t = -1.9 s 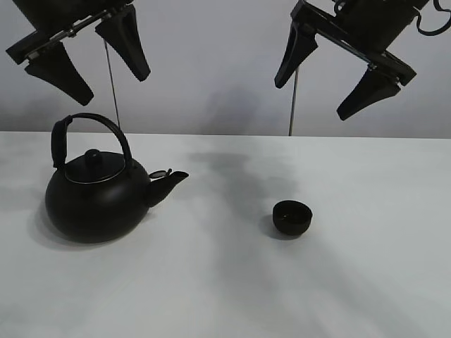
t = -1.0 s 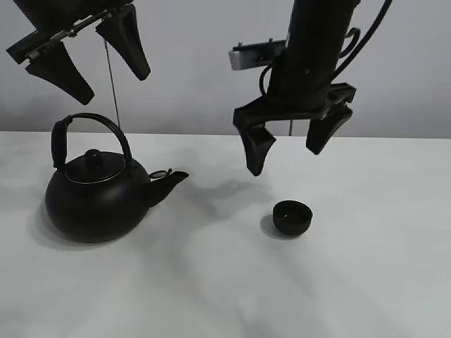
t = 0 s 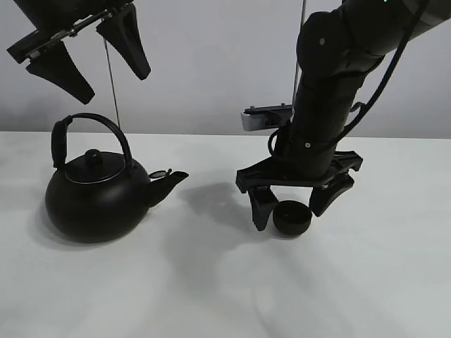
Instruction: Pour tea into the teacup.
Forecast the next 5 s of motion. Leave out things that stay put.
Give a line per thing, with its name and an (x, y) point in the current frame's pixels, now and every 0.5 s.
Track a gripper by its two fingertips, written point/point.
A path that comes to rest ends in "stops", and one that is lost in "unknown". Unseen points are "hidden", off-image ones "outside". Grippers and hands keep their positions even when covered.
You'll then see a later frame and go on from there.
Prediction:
small black teacup: (292, 218) (292, 218) (292, 218) (283, 201) (239, 207) (233, 217) (231, 223) stops
right gripper: (260, 228)/(316, 213) (268, 225)/(310, 214) (274, 231)/(313, 222) (265, 214)/(304, 207) (221, 223)/(261, 212) (217, 233)/(256, 222) (215, 238)/(255, 228) (203, 228)/(254, 214) (233, 188)/(297, 174) (384, 139)/(419, 128) outside

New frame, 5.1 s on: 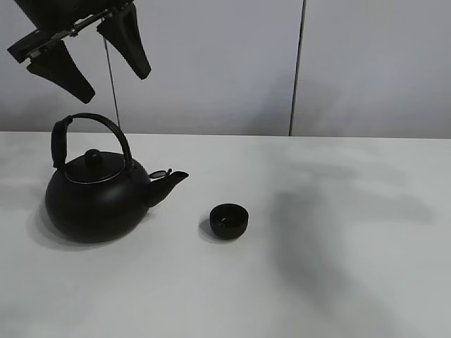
left gripper: (90, 99)/(147, 75) (90, 99)/(147, 75) (90, 99)/(147, 75) (92, 97)/(148, 73) (93, 95)/(148, 72) (93, 94)/(149, 71) (99, 79)/(154, 59) (127, 8)/(178, 0) outside (65, 52)/(71, 47) (53, 120)/(57, 118)

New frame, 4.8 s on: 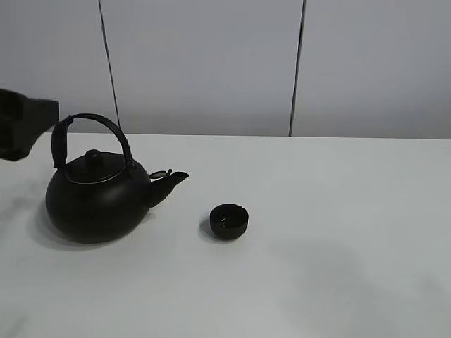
left gripper: (58, 113)/(56, 111) (47, 132)/(59, 128) (47, 147)/(67, 143) (60, 148)/(78, 146) (58, 142)/(74, 141) (60, 135)/(76, 135) (59, 139)/(77, 139) (62, 142)/(79, 142) (80, 155)/(84, 145) (82, 167)/(78, 147) (73, 171)/(73, 145)

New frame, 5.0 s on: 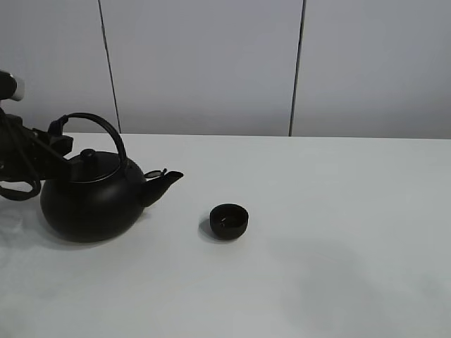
black teapot: (101, 185) (102, 185) (106, 172) (114, 173) (123, 156) (138, 159) (154, 166) (151, 168) (157, 170) (155, 174) (157, 169)
left gripper: (72, 171)/(73, 144) (73, 172)/(75, 142) (74, 158)/(80, 128) (83, 156)/(92, 126) (94, 139)/(102, 113) (115, 141)/(121, 116) (134, 146)/(140, 120) (132, 148)/(138, 121) (140, 150)/(146, 123) (143, 155)/(146, 126) (148, 151)/(152, 121)

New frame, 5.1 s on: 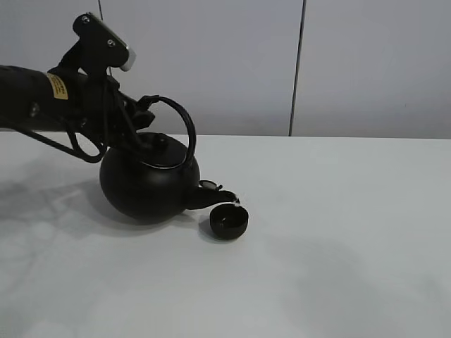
black teapot: (158, 168) (159, 168) (151, 170) (154, 147) (146, 141) (127, 158) (115, 174) (112, 188) (112, 194) stops
left gripper: (149, 151)/(153, 120) (150, 151)/(155, 120) (138, 151)/(146, 123) (137, 126)/(136, 107) (123, 117)/(118, 102) (99, 134)/(95, 120) (86, 150)/(82, 134) (84, 165)/(82, 146) (87, 165)/(93, 143) (91, 161)/(95, 138) (94, 161)/(60, 142)

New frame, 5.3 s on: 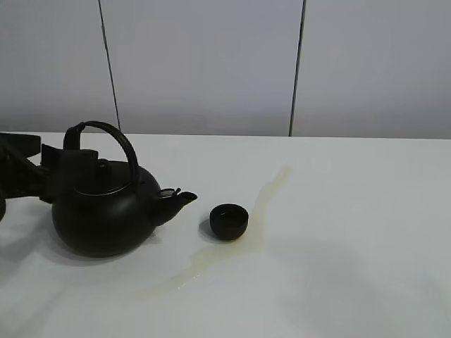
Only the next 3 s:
left gripper: (97, 161)/(41, 144) (75, 127)/(14, 108) (60, 63)/(10, 45) (49, 17)/(7, 0) outside outside outside

